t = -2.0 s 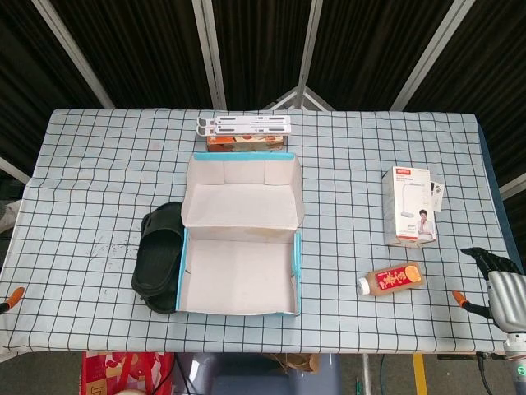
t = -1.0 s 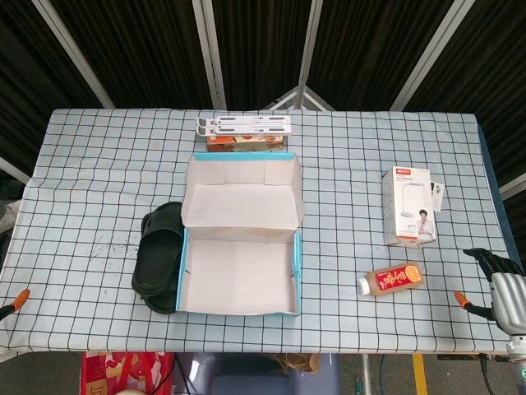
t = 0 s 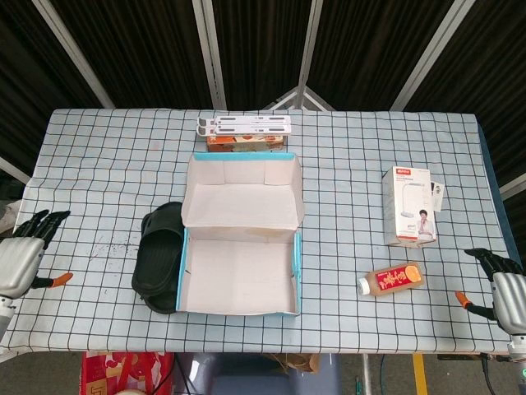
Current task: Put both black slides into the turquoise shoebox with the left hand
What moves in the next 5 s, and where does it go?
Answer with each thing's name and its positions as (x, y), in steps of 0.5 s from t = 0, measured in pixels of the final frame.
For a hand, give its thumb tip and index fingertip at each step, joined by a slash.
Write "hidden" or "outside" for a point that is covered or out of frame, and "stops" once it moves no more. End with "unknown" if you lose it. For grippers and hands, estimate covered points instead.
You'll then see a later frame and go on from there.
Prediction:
black slide: (159, 249) (159, 249) (159, 249) (159, 249) (162, 249) (163, 248) (158, 246) (143, 242) (135, 213) (153, 195) (239, 242)
left robot hand: (72, 274)/(70, 212) (113, 253)/(127, 194) (148, 245)/(163, 193) (164, 244)/(181, 197) (169, 243)/(185, 202) (168, 239)/(185, 199) (157, 230)/(173, 190) (143, 222)/(160, 183) (131, 195)/(149, 168) (148, 178)/(167, 155) (241, 226)/(268, 216)
right robot hand: (456, 291)/(464, 251) (457, 291)/(465, 250) (457, 291)/(465, 250) (458, 292)/(466, 251) (460, 292)/(469, 251) (460, 292)/(469, 251) (460, 292)/(469, 251) (459, 292)/(467, 251) (459, 293)/(468, 252) (461, 294)/(470, 252) (465, 294)/(475, 252)

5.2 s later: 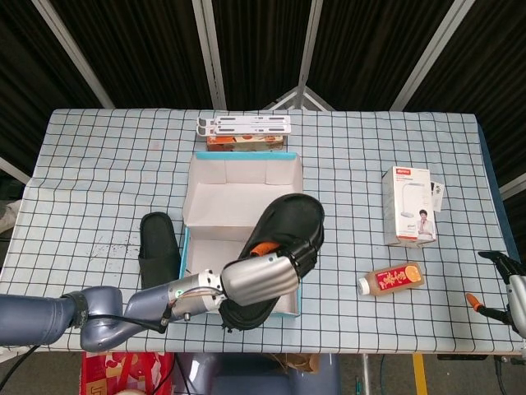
black slide: (273, 260) (261, 273) (247, 274) (249, 268) (248, 260) (245, 254) (249, 251) (254, 257) stops
left robot hand: (278, 245)/(309, 241) (261, 275)/(299, 281) (251, 274)/(297, 272) (251, 270)/(297, 274) (250, 262)/(295, 269) (245, 256)/(290, 268) (247, 253)/(297, 272) (249, 252)/(303, 269) (233, 258)/(272, 248) (202, 272)/(226, 234) (165, 287)/(187, 238)

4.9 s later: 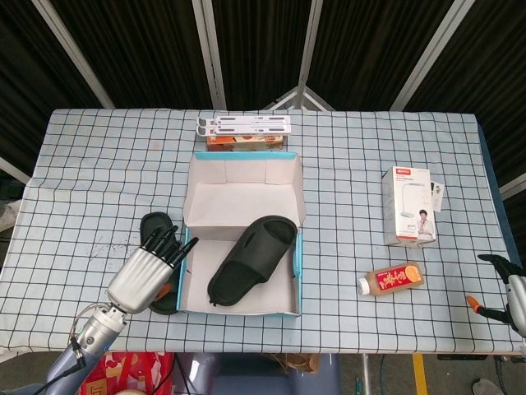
black slide: (160, 263) (160, 263) (160, 263) (160, 263) (160, 263) (160, 263) (157, 261) (141, 249) (138, 215) (218, 250) (244, 287)
left robot hand: (170, 286)/(197, 239) (145, 290)/(145, 235) (146, 293)/(136, 238) (158, 298)/(147, 245) (164, 296)/(156, 245) (164, 297)/(157, 246) (159, 294)/(154, 244) (137, 286)/(140, 235) (118, 265)/(138, 229) (176, 277)/(216, 257) (201, 297)/(252, 294)

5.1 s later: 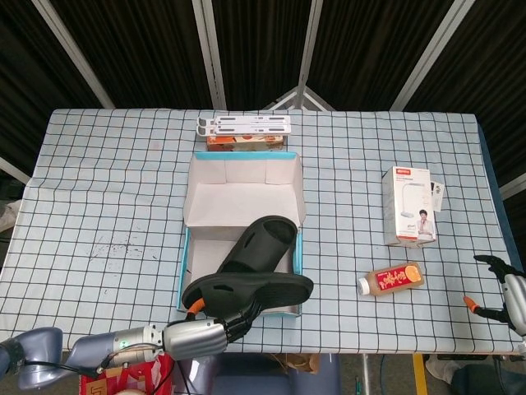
black slide: (252, 260) (254, 260) (254, 260) (250, 264) (250, 264) (250, 264) (250, 264) (250, 264) (250, 264) (248, 266) (244, 272)
black slide: (246, 294) (243, 285) (245, 289) (235, 295) (236, 292) (235, 292) (235, 292) (235, 292) (235, 293) (235, 296) (230, 301)
left robot hand: (204, 300)/(256, 302) (203, 291)/(253, 292) (205, 298)/(256, 296) (196, 305)/(245, 303) (196, 304)/(248, 294) (189, 297)/(229, 270) (188, 285)/(213, 241) (221, 277)/(238, 223) (256, 282)/(272, 231) (255, 284)/(270, 242) (252, 290)/(268, 253)

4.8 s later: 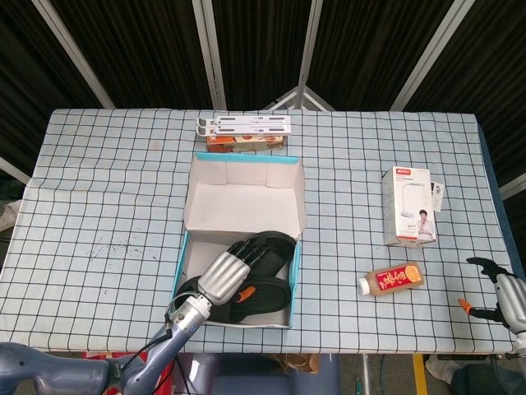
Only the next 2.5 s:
black slide: (247, 269) (240, 278) (238, 274) (235, 270) stops
black slide: (233, 299) (225, 304) (225, 302) (219, 297) stops
left robot hand: (255, 288)/(270, 249) (246, 294)/(266, 261) (246, 292)/(263, 255) (234, 284)/(252, 234) (223, 289)/(241, 225) (87, 285)/(79, 225)
right robot hand: (459, 300)/(466, 260) (458, 300)/(465, 260) (457, 299)/(464, 260) (454, 299)/(460, 261) (453, 300)/(459, 260) (447, 298)/(451, 257)

